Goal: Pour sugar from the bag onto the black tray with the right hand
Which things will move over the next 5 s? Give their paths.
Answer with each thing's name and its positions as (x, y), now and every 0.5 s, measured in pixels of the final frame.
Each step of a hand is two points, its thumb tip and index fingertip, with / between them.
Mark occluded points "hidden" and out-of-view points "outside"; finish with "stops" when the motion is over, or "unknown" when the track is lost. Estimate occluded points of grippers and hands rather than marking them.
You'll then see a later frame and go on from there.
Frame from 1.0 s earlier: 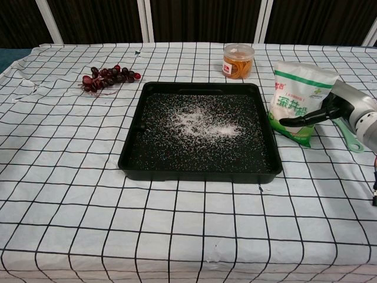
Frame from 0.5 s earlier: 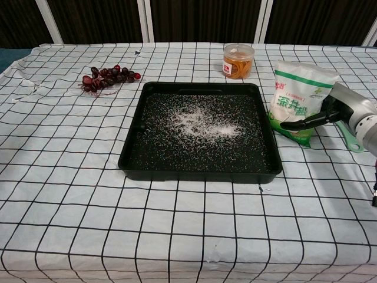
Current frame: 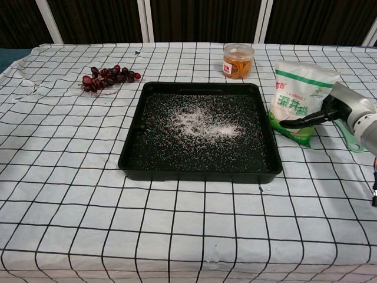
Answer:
white and green bag: (300, 101) (302, 99) (308, 83) (318, 57) (300, 65) (289, 83) (290, 86) (300, 88) (276, 80) (272, 53) (308, 43)
right robot hand: (280, 123)/(293, 102) (283, 116)/(293, 101) (289, 100)/(299, 85) (302, 81)/(309, 64) (296, 92)/(294, 70) (293, 106)/(285, 83) (295, 107)/(285, 86) (304, 108)/(293, 88) (280, 101)/(271, 81) (267, 79)/(268, 57) (293, 65)/(300, 46)

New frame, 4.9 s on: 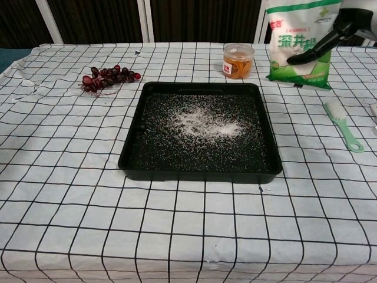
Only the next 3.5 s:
white and green bag: (302, 39) (333, 60) (319, 84) (308, 98) (300, 105) (299, 107) (296, 109) (295, 109)
right robot hand: (287, 61)/(294, 42) (315, 80)/(324, 62) (301, 99)/(312, 81) (290, 112)/(301, 93) (283, 118)/(295, 95) (288, 115)/(296, 82) (323, 111)/(318, 82) outside

